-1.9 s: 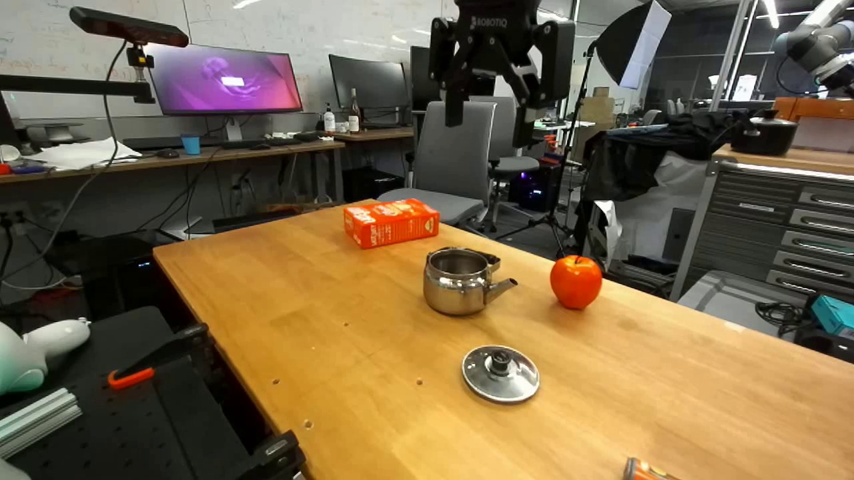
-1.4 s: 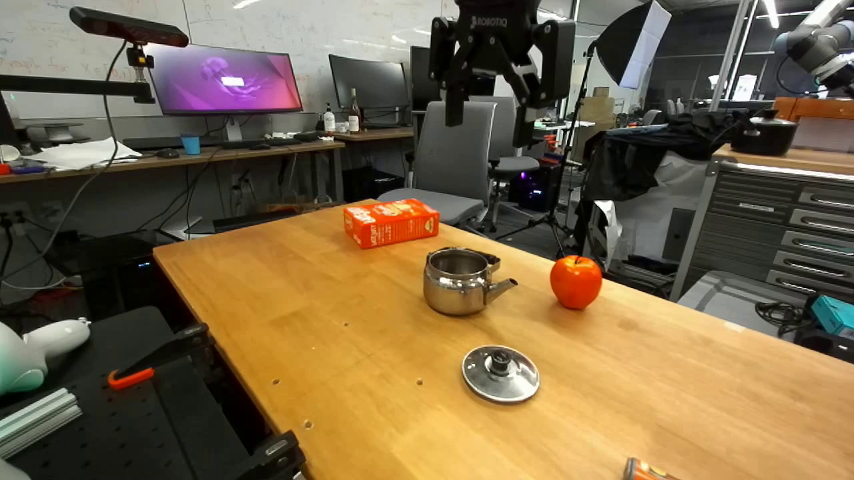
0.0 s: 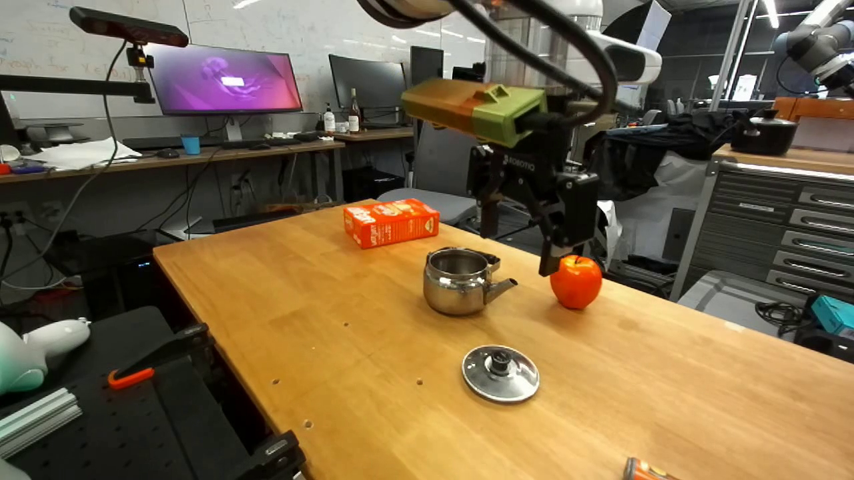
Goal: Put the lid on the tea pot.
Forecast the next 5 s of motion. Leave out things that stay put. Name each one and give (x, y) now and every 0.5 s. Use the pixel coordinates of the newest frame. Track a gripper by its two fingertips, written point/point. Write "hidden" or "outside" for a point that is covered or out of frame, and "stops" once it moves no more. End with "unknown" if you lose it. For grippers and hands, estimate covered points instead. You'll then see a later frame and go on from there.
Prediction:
round steel lid with black knob: (500, 372) (500, 372) (500, 372) (500, 371) (498, 369) (496, 367) (499, 367) (505, 335) (498, 294) (481, 266) (463, 238)
gripper: (548, 272)/(490, 238) (539, 301)/(488, 264) (535, 345)/(486, 302) (531, 361)/(483, 317) (518, 371)/(475, 329) (501, 366)/(484, 349) (503, 366)/(489, 352) (512, 344)/(498, 331) (502, 269)/(486, 259) (478, 223)/(463, 217) (464, 214)/(450, 209)

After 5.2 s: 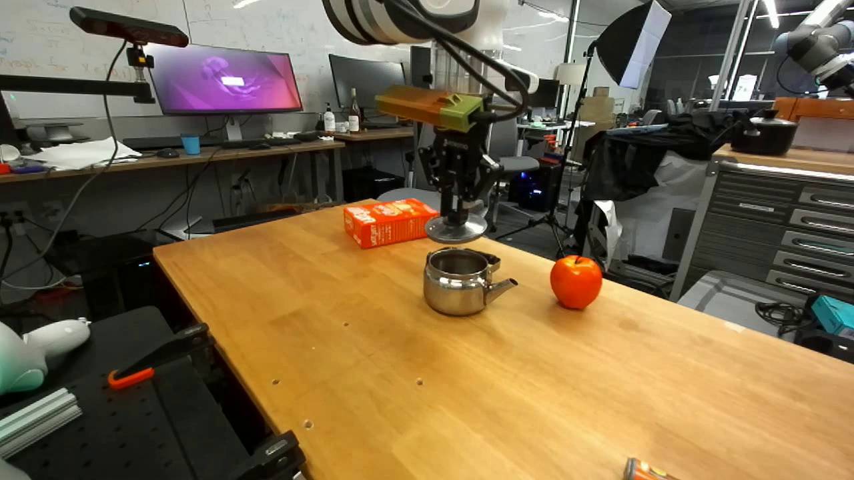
round steel lid with black knob: (456, 227) (457, 240) (458, 253) (458, 257) (458, 259) (453, 260) stops
gripper: (461, 221)/(448, 215) (464, 233)/(451, 228) (464, 247)/(451, 241) (466, 254)/(453, 248) (465, 254)/(453, 248) (456, 255)/(444, 249) (465, 257)/(440, 245) (475, 247)/(431, 228) (447, 261)/(400, 238) (439, 274)/(390, 246) (444, 277)/(392, 250)

